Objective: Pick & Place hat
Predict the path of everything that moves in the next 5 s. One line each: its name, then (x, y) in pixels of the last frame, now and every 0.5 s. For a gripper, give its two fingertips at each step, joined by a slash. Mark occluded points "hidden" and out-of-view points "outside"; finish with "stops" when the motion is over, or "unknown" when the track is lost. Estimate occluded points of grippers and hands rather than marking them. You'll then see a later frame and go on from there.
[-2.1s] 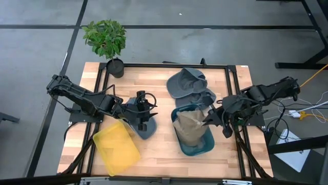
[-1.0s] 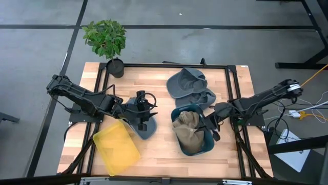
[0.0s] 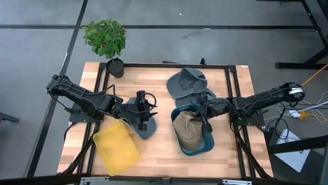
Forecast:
blue baseball cap: (139, 117) (139, 117) (139, 117) (139, 117) (139, 117) (139, 117) (139, 117) (139, 117) (140, 115) (145, 109) (149, 108)
robot's left gripper: (157, 107)/(157, 112) (157, 107)/(157, 112) (157, 107)/(157, 112) (155, 107)/(155, 112) (150, 120)/(149, 124) (135, 126)/(134, 130) (134, 127)/(132, 131) (134, 124)/(132, 127) (134, 124)/(134, 125) (141, 117)/(141, 118) (144, 115)/(144, 115)
robot's right gripper: (189, 120)/(189, 119) (189, 118)/(188, 113) (189, 115)/(189, 108) (187, 112)/(187, 105) (177, 122)/(177, 114) (176, 129)/(175, 122) (176, 129)/(176, 121) (176, 129)/(176, 121) (176, 129)/(176, 121) (173, 124)/(174, 116) (167, 121)/(167, 112)

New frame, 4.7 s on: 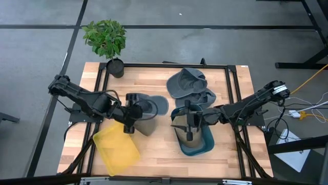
blue baseball cap: (148, 106) (150, 110) (151, 114) (158, 99) (170, 78) (173, 70) (162, 72) (158, 73) (156, 75) (154, 77) (153, 79)
robot's left gripper: (142, 113)/(142, 114) (145, 116)/(145, 116) (148, 114)/(148, 115) (140, 100)/(141, 104) (140, 102)/(140, 105) (141, 99)/(142, 102) (136, 87)/(141, 95) (132, 86)/(141, 92) (139, 84)/(145, 89) (139, 79)/(144, 84) (147, 80)/(149, 87)
robot's right gripper: (171, 126)/(170, 117) (166, 118)/(167, 109) (166, 119)/(166, 118) (179, 80)/(179, 79) (180, 74)/(180, 73) (173, 76)/(173, 76) (170, 76)/(170, 75) (169, 78)/(170, 78) (167, 80)/(168, 80) (166, 81)/(167, 81) (165, 83)/(165, 83)

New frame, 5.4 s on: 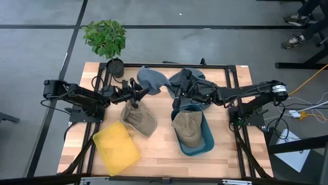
blue baseball cap: (153, 80) (154, 81) (148, 94) (143, 107) (141, 116) (138, 125) (128, 133) (114, 143) (119, 148) (119, 147) (116, 145)
robot's left gripper: (149, 86)/(150, 90) (150, 93)/(150, 93) (146, 96)/(146, 97) (142, 100)/(142, 101) (141, 113)/(141, 114) (139, 124)/(139, 124) (122, 136)/(121, 137) (112, 149)/(111, 150) (110, 154)/(110, 154) (107, 152)/(106, 153) (107, 152)/(106, 152)
robot's right gripper: (165, 83)/(165, 83) (166, 83)/(166, 82) (174, 85)/(175, 82) (177, 89)/(180, 82) (175, 95)/(177, 88) (175, 95)/(178, 88) (175, 96)/(177, 88) (173, 98)/(175, 91) stops

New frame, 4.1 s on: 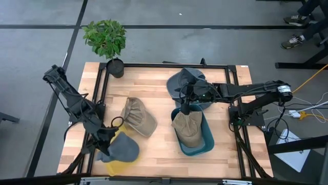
blue baseball cap: (120, 149) (118, 147) (116, 145) (114, 143) (113, 140) (112, 138) (111, 137) (110, 137) stops
robot's left gripper: (110, 155)/(109, 155) (107, 152)/(106, 153) (107, 152)/(106, 152) (108, 143)/(107, 144) (113, 134)/(112, 136) (115, 131)/(112, 136) (111, 132)/(107, 138) (106, 129)/(105, 133) (102, 125)/(102, 129) (99, 123)/(101, 126) (97, 126)/(98, 130)

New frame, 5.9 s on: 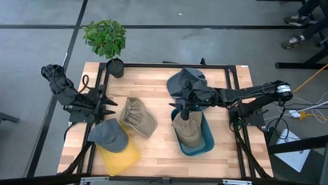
tan baseball cap: (138, 117) (138, 117) (138, 117) (138, 117) (140, 111) (148, 109) (152, 112) (151, 95) (146, 98) (156, 88) (172, 72)
robot's left gripper: (119, 106)/(117, 113) (140, 119)/(139, 127) (143, 131)/(141, 137) (138, 125)/(135, 131) (139, 122)/(138, 123) (145, 115)/(145, 115) (149, 117)/(149, 118) (142, 96)/(143, 100) (135, 93)/(137, 99) (138, 99)/(139, 105) (141, 97)/(142, 100)
robot's right gripper: (169, 103)/(171, 95) (170, 111)/(171, 102) (168, 121)/(169, 113) (162, 125)/(164, 117) (160, 124)/(162, 116) (159, 122)/(160, 113) (160, 118)/(160, 116) (159, 101)/(159, 100) (168, 79)/(168, 78) (174, 72)/(175, 72) (182, 78)/(183, 78)

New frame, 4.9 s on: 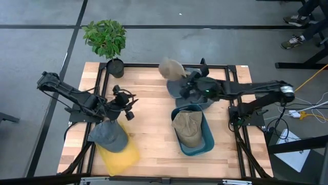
tan baseball cap: (173, 70) (165, 78) (162, 83) (162, 85) (161, 85) (161, 84) (161, 81) stops
robot's left gripper: (137, 95)/(138, 99) (147, 92)/(149, 94) (146, 85)/(151, 91) (150, 83)/(155, 90) (151, 86)/(152, 87) (152, 97)/(152, 97) (143, 104)/(143, 104) (140, 106)/(140, 109) (141, 89)/(145, 97) (144, 80)/(150, 87) (150, 79)/(155, 86)
robot's right gripper: (182, 75)/(182, 75) (179, 84)/(180, 84) (177, 87)/(178, 87) (176, 91)/(176, 90) (176, 90)/(176, 90) (177, 86)/(177, 85) (177, 85)/(177, 84) (178, 82)/(178, 82) (178, 82)/(178, 82) (177, 83)/(178, 82) (175, 85)/(175, 84)

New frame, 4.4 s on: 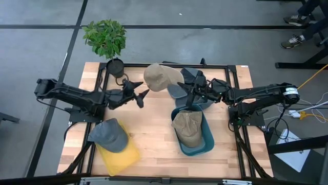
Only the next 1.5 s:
robot's left gripper: (144, 83)/(150, 90) (149, 80)/(154, 86) (154, 83)/(156, 88) (153, 89)/(153, 90)

